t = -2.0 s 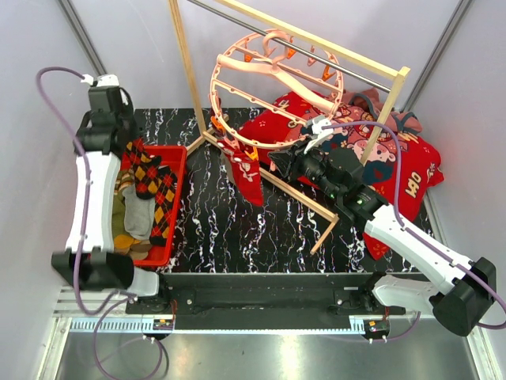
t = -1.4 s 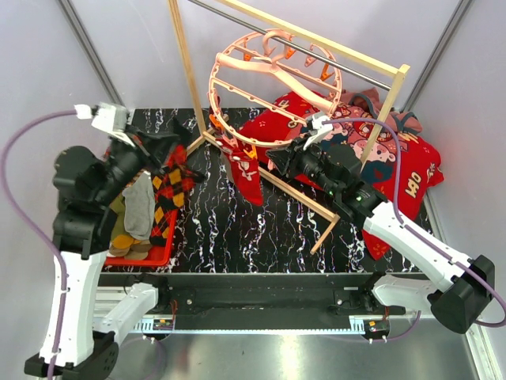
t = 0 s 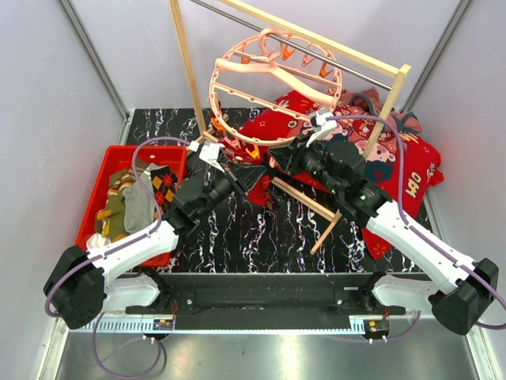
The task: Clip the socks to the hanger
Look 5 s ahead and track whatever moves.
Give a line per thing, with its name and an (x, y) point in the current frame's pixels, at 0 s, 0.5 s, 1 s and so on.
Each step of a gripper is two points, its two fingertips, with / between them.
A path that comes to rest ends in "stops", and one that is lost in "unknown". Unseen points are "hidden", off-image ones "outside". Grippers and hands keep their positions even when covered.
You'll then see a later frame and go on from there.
red and black argyle sock: (266, 189) (266, 189) (267, 190) (267, 189) (267, 187) (267, 186) (266, 185) (258, 182) (254, 184) stops
red patterned sock: (251, 174) (251, 175) (251, 175) (250, 175) (249, 176) (249, 176) (249, 176) (245, 174) (243, 175) stops
left gripper: (266, 170)/(265, 168) (267, 171)/(266, 168) (267, 171)/(266, 168) (268, 169)/(267, 167) (267, 166)/(267, 164) (267, 165)/(266, 163) (267, 164)/(266, 162) (257, 161)/(256, 159) (254, 163)/(253, 160) stops
right gripper: (268, 150)/(273, 158) (268, 150)/(273, 158) (269, 150)/(273, 158) (268, 150)/(273, 158) (266, 151)/(270, 158) (265, 151)/(270, 158) (263, 154)/(276, 171) (270, 169)/(291, 190) (283, 179)/(303, 201) (281, 170)/(298, 188) (276, 162)/(292, 181)

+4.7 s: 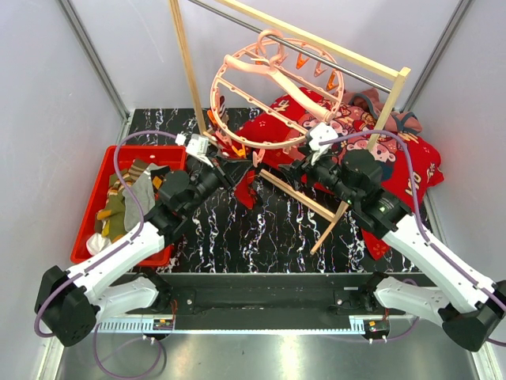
red and black argyle sock: (253, 184) (251, 184) (250, 183) (248, 181) (258, 187) (266, 185) (264, 186) stops
left gripper: (252, 164)/(251, 161) (250, 163)/(250, 161) (249, 162)/(248, 159) (247, 159)/(246, 156) (233, 184)/(244, 162) (206, 186)/(220, 163) (176, 181)/(188, 167) (147, 177)/(159, 171) (148, 172)/(163, 166) (156, 174)/(167, 170) (164, 166)/(172, 162)
right gripper: (279, 165)/(296, 183) (274, 159)/(289, 179) (272, 156)/(285, 173) (272, 154)/(279, 163) (269, 152)/(274, 159) stops

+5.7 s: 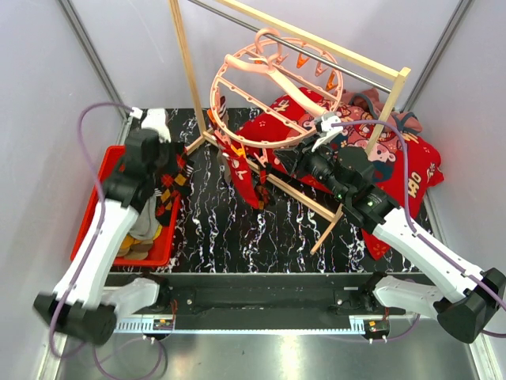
red and black argyle sock: (174, 181) (217, 183) (214, 177) (173, 190) (152, 205) (150, 206) (154, 210) (156, 213) (156, 214) (156, 214) (154, 210)
left gripper: (176, 151)/(179, 149) (214, 158)/(215, 156) (207, 158)/(207, 155) (166, 165)/(170, 162) (147, 179)/(156, 175) (146, 183)/(157, 179) (150, 202)/(162, 198) (148, 200)/(162, 194) (148, 196)/(164, 190) (150, 198)/(163, 194) (146, 194)/(151, 191)

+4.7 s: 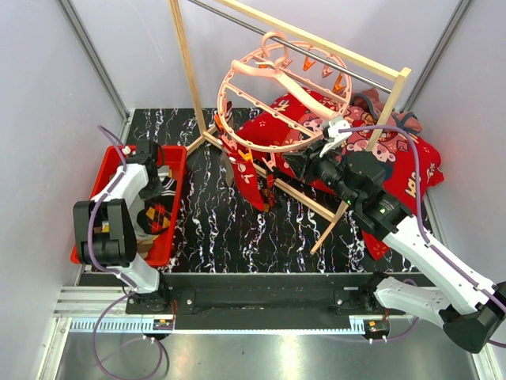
red and black argyle sock: (156, 214) (150, 205) (142, 194) (142, 194) (146, 201) (146, 201) (144, 199) (139, 190) (154, 171) (203, 184) (253, 199)
left gripper: (151, 198)/(161, 195) (141, 185)/(146, 182) (130, 165)/(134, 163) (132, 167)/(140, 162) (139, 175)/(154, 168) (142, 186)/(156, 181) (141, 179)/(146, 177) (127, 160)/(131, 158) (146, 145)/(147, 142) (201, 160)/(201, 157) (255, 177)/(255, 174)

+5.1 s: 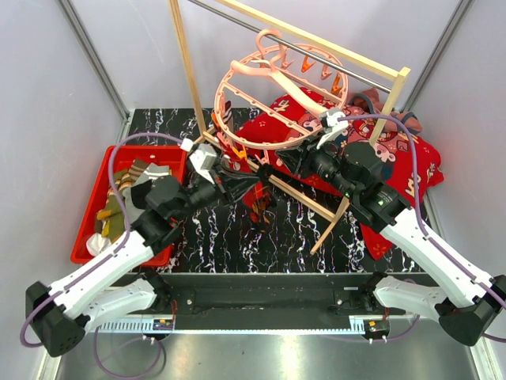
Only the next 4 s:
red and black argyle sock: (265, 188) (266, 188) (266, 188) (265, 187) (264, 187) (267, 186) (273, 183) (277, 183) (283, 186)
red and black argyle sock: (259, 201) (263, 198) (266, 196) (266, 194) (266, 192) (269, 191) (290, 185) (293, 173) (300, 173)
left gripper: (262, 179)/(261, 176) (268, 175)/(267, 172) (272, 171)/(272, 168) (274, 168)/(273, 166) (274, 165)/(274, 162) (277, 165)/(275, 162) (271, 176)/(252, 159) (194, 177)/(167, 166) (168, 225)/(157, 189)
right gripper: (275, 152)/(280, 159) (275, 153)/(279, 160) (275, 154)/(279, 161) (273, 154)/(278, 161) (273, 154)/(278, 161) (271, 157)/(287, 179) (298, 172)/(321, 195) (337, 187)/(368, 175) (371, 189)/(407, 189)

